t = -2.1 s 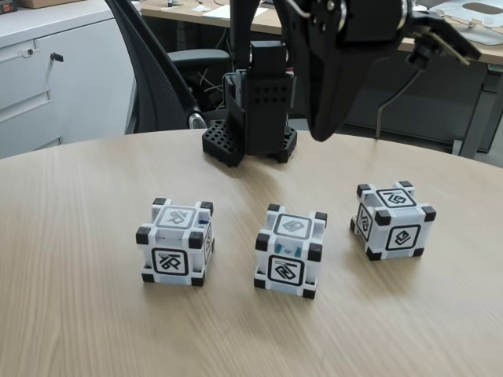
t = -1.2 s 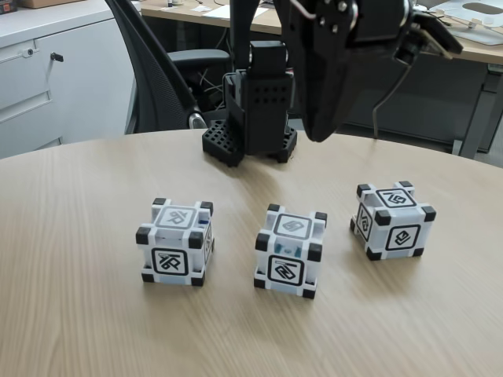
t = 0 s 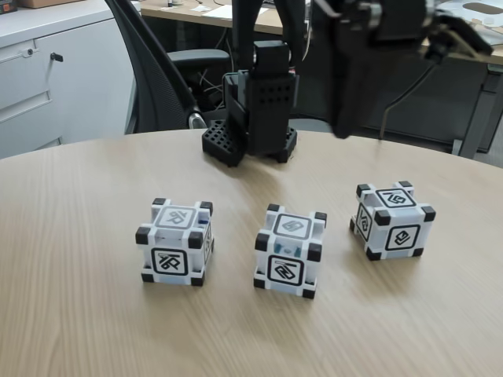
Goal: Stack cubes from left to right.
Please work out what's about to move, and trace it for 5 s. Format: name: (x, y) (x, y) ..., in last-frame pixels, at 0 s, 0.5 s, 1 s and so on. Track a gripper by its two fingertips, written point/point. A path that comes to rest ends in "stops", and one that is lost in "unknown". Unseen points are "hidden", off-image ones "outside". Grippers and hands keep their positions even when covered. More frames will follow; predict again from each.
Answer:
white cube with black corners and symbols: (392, 221) (392, 221) (392, 221) (392, 221) (392, 221) (392, 221) (392, 221) (392, 221) (392, 221) (389, 217) (387, 205)
gripper: (342, 140)/(342, 140) (391, 144)/(391, 144) (398, 178)/(400, 180) (400, 179)/(461, 228) (385, 179)/(432, 244) (385, 163)/(428, 232) (380, 168)/(410, 240) (371, 176)/(395, 252) (368, 181)/(393, 252) (360, 187)/(378, 247) (361, 190)/(371, 222)

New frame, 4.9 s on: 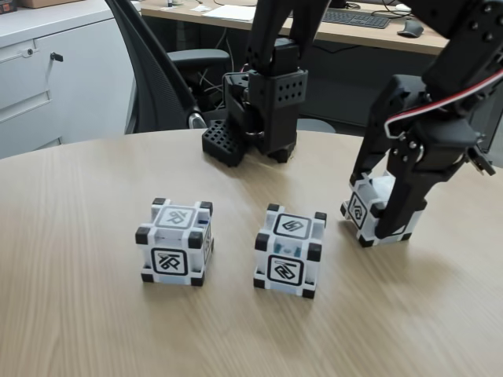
white cube with black corners and symbols: (383, 209) (406, 188) (420, 172) (382, 178) (327, 184) (252, 185) (199, 180) (184, 182) (176, 188) (171, 196) (171, 196)
gripper: (361, 190)/(371, 221) (372, 179)/(387, 210) (392, 156)/(412, 182) (350, 166)/(360, 193) (304, 172)/(301, 201) (242, 173)/(222, 200) (199, 167)/(171, 192) (178, 163)/(147, 187) (179, 171)/(150, 197) (177, 166)/(119, 227) (187, 166)/(124, 235)

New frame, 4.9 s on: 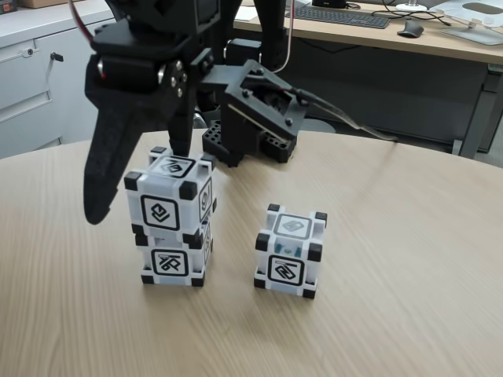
white cube with black corners and teal marks: (290, 251) (290, 251) (290, 251) (290, 251) (290, 251) (290, 251) (290, 251) (289, 253) (289, 253) (300, 231) (312, 195)
gripper: (180, 165)/(116, 233) (233, 172)/(189, 248) (267, 185)/(235, 270) (298, 198)/(282, 286) (311, 204)/(296, 290) (311, 206)/(292, 287) (290, 213)/(267, 277) (292, 228)/(278, 278) (292, 230)/(282, 264) (303, 212)/(294, 243) (325, 155)/(320, 178)

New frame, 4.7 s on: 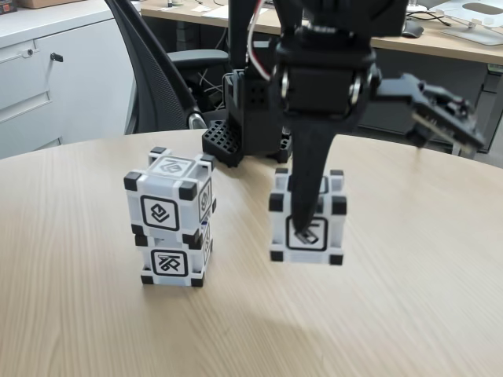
white cube with black corners and teal marks: (307, 217) (314, 180) (322, 144) (280, 138) (243, 138) (225, 133) (212, 126) (199, 119) (176, 115) (169, 122) (169, 136)
gripper: (310, 195)/(302, 222) (323, 139)/(318, 159) (322, 125)/(320, 142) (281, 127)/(268, 143) (248, 126)/(226, 141) (247, 126)/(225, 141) (246, 114)/(225, 125) (219, 112)/(193, 121) (189, 108)/(157, 116) (188, 107)/(157, 116) (189, 100)/(118, 120)

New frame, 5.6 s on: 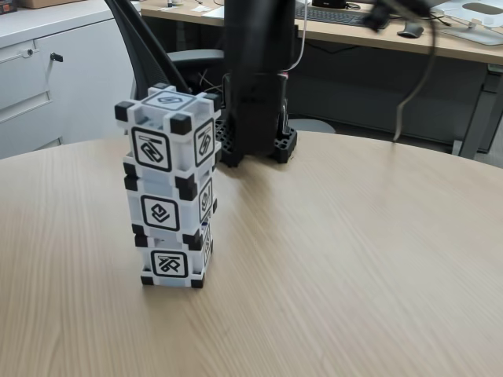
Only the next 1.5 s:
gripper: (271, 108)/(236, 133) (320, 135)/(320, 137) stops

